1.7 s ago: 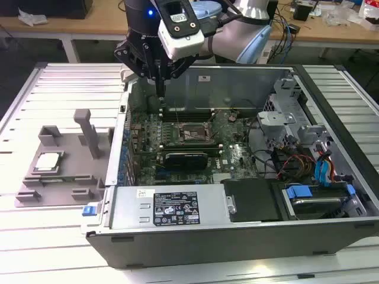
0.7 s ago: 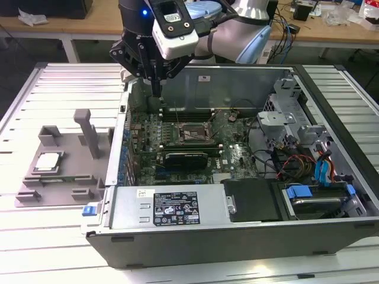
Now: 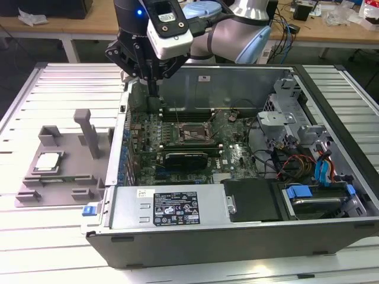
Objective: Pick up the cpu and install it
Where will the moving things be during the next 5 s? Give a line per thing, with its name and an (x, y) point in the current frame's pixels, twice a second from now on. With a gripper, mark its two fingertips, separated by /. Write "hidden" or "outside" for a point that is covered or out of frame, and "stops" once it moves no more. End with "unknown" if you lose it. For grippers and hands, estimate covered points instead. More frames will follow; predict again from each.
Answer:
gripper: (155, 97)/(155, 97) (153, 97)/(153, 97) (150, 98)/(149, 97) (145, 98)/(145, 98) (142, 98)/(141, 98) (139, 98)/(138, 98) (134, 98)/(134, 98) (130, 98)/(130, 98) (127, 98)/(127, 98) (123, 98)/(123, 98) (119, 98)/(119, 98)

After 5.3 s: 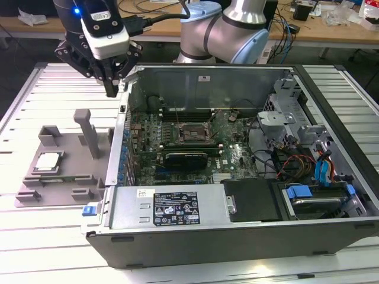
gripper: (116, 98)/(115, 98) (109, 98)/(109, 98) (102, 98)/(101, 98) (92, 99)/(92, 99) (84, 99)/(84, 99) (75, 99)/(75, 99) (68, 99)/(68, 99) (55, 101)/(54, 101) (50, 104)/(49, 104) (47, 109)/(47, 109) (45, 114)/(45, 114)

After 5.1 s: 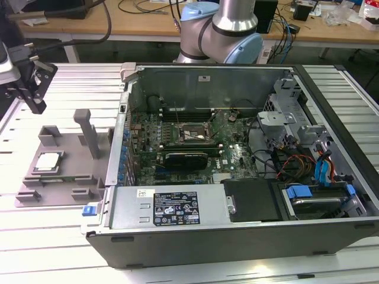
gripper: (45, 115)/(44, 115) (43, 120)/(43, 120) (43, 120)/(43, 120) (43, 120)/(43, 120) (43, 120)/(43, 120) (43, 120)/(43, 120) (43, 120)/(42, 120) (42, 120)/(42, 120) (42, 121)/(42, 121) (42, 122)/(42, 122) (45, 125)/(44, 125)

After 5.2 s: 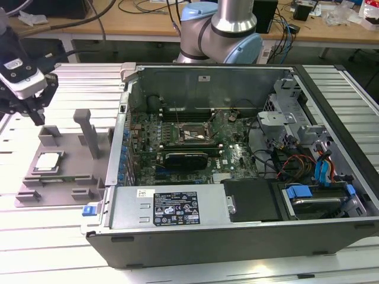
gripper: (45, 126)/(45, 126) (45, 130)/(45, 130) (43, 136)/(42, 136) (43, 141)/(43, 141) (43, 143)/(43, 143) (45, 147)/(45, 147) (48, 152)/(48, 152) (48, 155)/(48, 155) (47, 158)/(47, 158) (48, 159)/(48, 159) (52, 158)/(44, 159)

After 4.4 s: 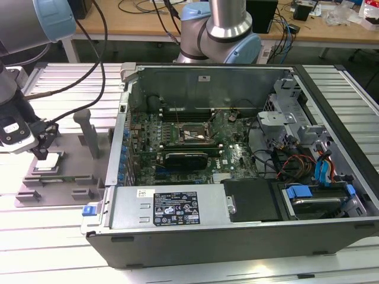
gripper: (48, 159)/(48, 159) (51, 158)/(45, 159) (57, 157)/(38, 159) (60, 158)/(37, 159) (61, 159)/(38, 160) (61, 159)/(39, 160) (62, 160)/(41, 162) stops

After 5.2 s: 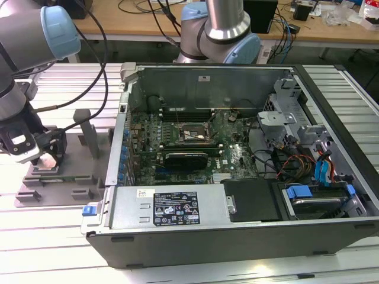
silver CPU chip: (47, 161) (47, 160) (47, 160) (43, 155) (39, 149) (35, 143) (28, 133) (19, 119) (13, 106) (8, 93) (2, 81)
gripper: (63, 162)/(42, 163) (62, 162)/(43, 164) (62, 162)/(43, 163) (60, 158)/(40, 159) (56, 152)/(36, 153) (52, 145)/(31, 147) (46, 136)/(24, 137) (37, 120)/(13, 121) (30, 107)/(5, 108) (21, 92)/outside (17, 85)/outside

